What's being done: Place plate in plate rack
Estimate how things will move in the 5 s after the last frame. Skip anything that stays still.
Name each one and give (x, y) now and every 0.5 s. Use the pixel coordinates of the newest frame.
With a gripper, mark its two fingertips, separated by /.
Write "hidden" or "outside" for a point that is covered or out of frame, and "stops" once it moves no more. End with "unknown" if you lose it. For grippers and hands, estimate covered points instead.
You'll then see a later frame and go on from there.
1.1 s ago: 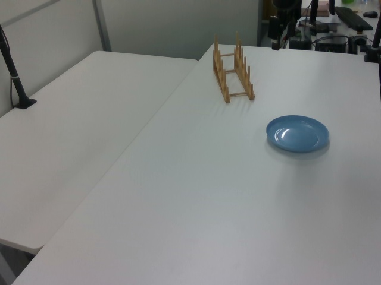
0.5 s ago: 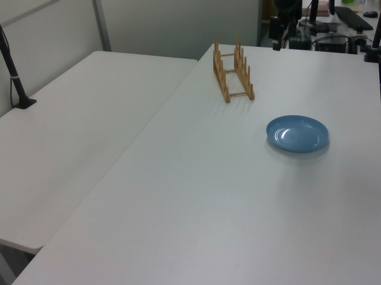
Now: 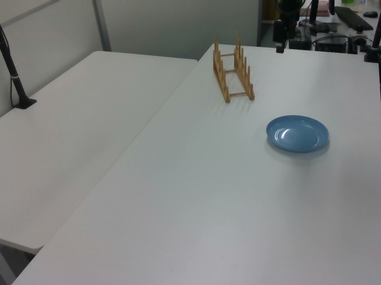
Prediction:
blue plate: (297, 134) (297, 134) (297, 134) (299, 133) (287, 122) (267, 88) (252, 52) (244, 28) (239, 29) (232, 45) (232, 55)
gripper: (290, 39)/(279, 52) (295, 69)/(296, 81) (298, 108)/(300, 115) (299, 118)/(300, 122) (289, 107)/(289, 108) (269, 66)/(269, 66) (259, 26)/(258, 26) (261, 9)/(260, 10) (262, 5)/(261, 6) (249, 26)/(248, 27) (248, 32)/(246, 35)

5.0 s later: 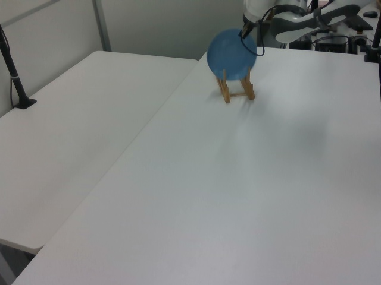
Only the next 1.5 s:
blue plate: (232, 55) (236, 61) stops
gripper: (248, 32)/(246, 34) (252, 26)/(243, 40) (247, 23)/(232, 35) (267, 36)/(255, 48)

